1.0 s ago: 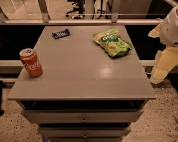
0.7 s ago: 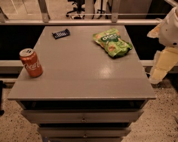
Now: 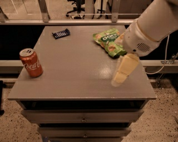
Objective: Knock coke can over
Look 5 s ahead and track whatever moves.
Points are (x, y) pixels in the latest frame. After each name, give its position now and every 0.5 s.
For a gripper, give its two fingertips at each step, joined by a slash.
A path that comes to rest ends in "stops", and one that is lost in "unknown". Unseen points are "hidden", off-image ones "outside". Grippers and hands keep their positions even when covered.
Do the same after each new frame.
red coke can: (31, 63) (31, 63) (31, 63) (31, 63) (31, 63) (31, 63) (31, 63) (31, 63) (31, 63) (38, 59) (44, 55)
robot gripper: (115, 85)/(115, 42) (89, 83)/(95, 41) (85, 81)/(92, 40) (70, 81)/(79, 41) (56, 80)/(66, 42) (42, 78)/(55, 43) (31, 76)/(47, 44) (22, 76)/(38, 47) (16, 73)/(31, 50) (26, 66)/(35, 50) (36, 59)/(40, 50)

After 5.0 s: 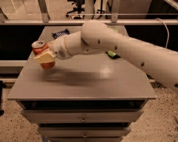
red coke can: (44, 55) (55, 50) (63, 52) (68, 57) (69, 61) (66, 64) (65, 66) (64, 67) (63, 69) stops
robot gripper: (36, 59)/(40, 50) (47, 55)/(50, 46) (57, 59)/(59, 49) (64, 64)/(65, 54) (66, 69)/(67, 58) (64, 72)/(65, 61) (63, 77)/(64, 60) (62, 81)/(64, 56) (62, 86)/(64, 53) (66, 84)/(69, 52) (73, 80)/(76, 48)

